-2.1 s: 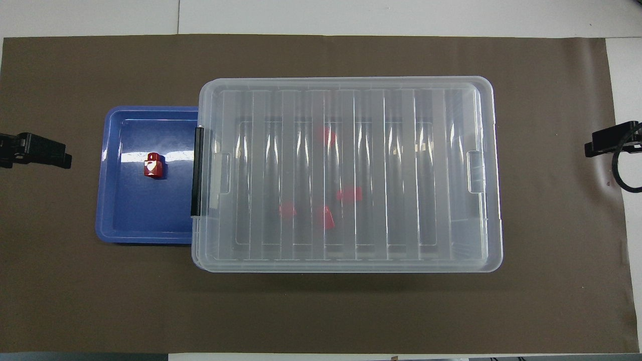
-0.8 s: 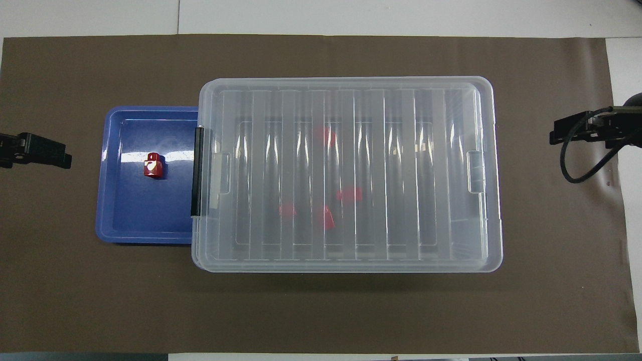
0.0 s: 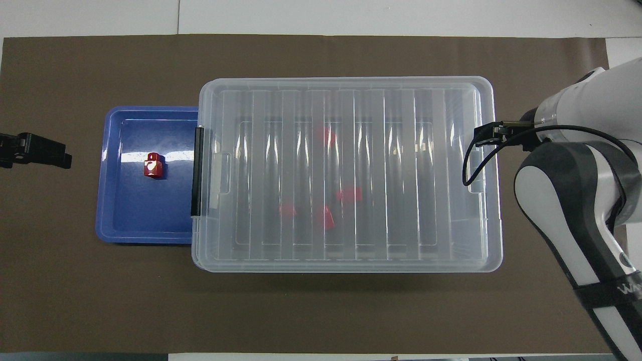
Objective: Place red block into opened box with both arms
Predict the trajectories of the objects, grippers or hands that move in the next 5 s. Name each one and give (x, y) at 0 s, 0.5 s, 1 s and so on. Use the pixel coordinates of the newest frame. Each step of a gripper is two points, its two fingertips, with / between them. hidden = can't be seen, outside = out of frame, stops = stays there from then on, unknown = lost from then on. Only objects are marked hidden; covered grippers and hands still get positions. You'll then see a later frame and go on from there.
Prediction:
clear plastic lid: (348, 173) (348, 173) (380, 174) (401, 175) (437, 176) (447, 177) stops
robot's left gripper: (60, 160)/(4, 160) (60, 160)/(4, 160) (60, 160)/(4, 160) (60, 160)/(4, 160) (72, 163)/(18, 164) (111, 166)/(66, 167) (142, 165)/(104, 166) (162, 159)/(126, 160) (163, 161)/(128, 162) (160, 159)/(135, 159) (154, 160)/(142, 160)
robot's right gripper: (518, 149)/(476, 145) (527, 153)/(485, 150) (556, 151)/(514, 152) (595, 153)/(553, 158) (613, 156)/(571, 163) (622, 158)/(581, 166) (626, 159)/(584, 167) (620, 145)/(577, 154) (630, 143)/(579, 150) (628, 156)/(576, 158) (629, 155)/(576, 158)

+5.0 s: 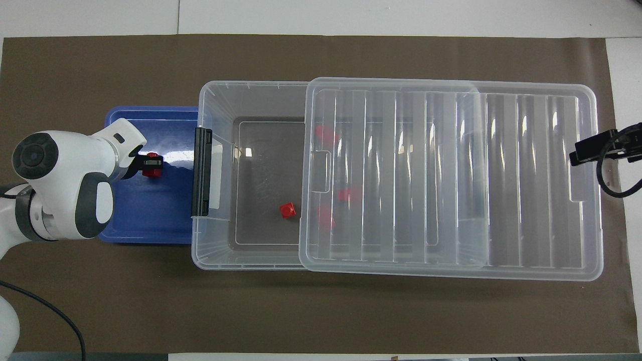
red block: (151, 165) (131, 157) (168, 159) (225, 162) (257, 162) (265, 162) stops
robot's left gripper: (154, 160)/(142, 160) (131, 151)/(116, 151) (171, 151)/(154, 149) (237, 159)/(221, 158) (262, 154)/(248, 154) (271, 156)/(257, 157) (278, 151)/(243, 154) (266, 157)/(224, 159) (210, 155)/(164, 161) (139, 139)/(90, 144) (72, 140)/(16, 142)
robot's right gripper: (629, 155)/(576, 158) (634, 154)/(581, 156) (634, 154)/(581, 156) (634, 154)/(581, 156) (634, 154)/(581, 156) (635, 154)/(581, 156) (635, 153)/(582, 154) (639, 152)/(611, 154) outside (615, 167)/(614, 167) (608, 170)/(608, 170)

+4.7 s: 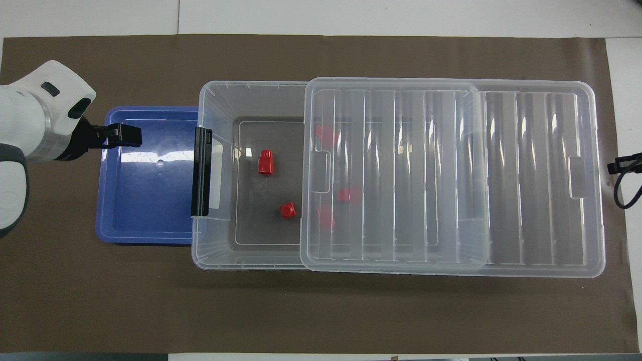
clear plastic lid: (452, 176) (452, 176) (426, 175) (388, 174) (369, 173) (361, 173) (354, 173) (350, 173) stops
robot's left gripper: (110, 134)/(59, 140) (62, 151)/(5, 151) (65, 151)/(7, 150) (61, 153)/(3, 152) (58, 154)/(0, 153) (62, 157)/(5, 156) (64, 158)/(7, 156) stops
robot's right gripper: (612, 169)/(612, 169) (604, 169)/(604, 169) (576, 163)/(576, 163) (539, 159)/(539, 159) (517, 159)/(517, 159) (512, 159)/(512, 159) (505, 160)/(504, 160) (503, 160)/(503, 160) (499, 160)/(499, 160) (510, 160)/(510, 160) (586, 165)/(585, 165)

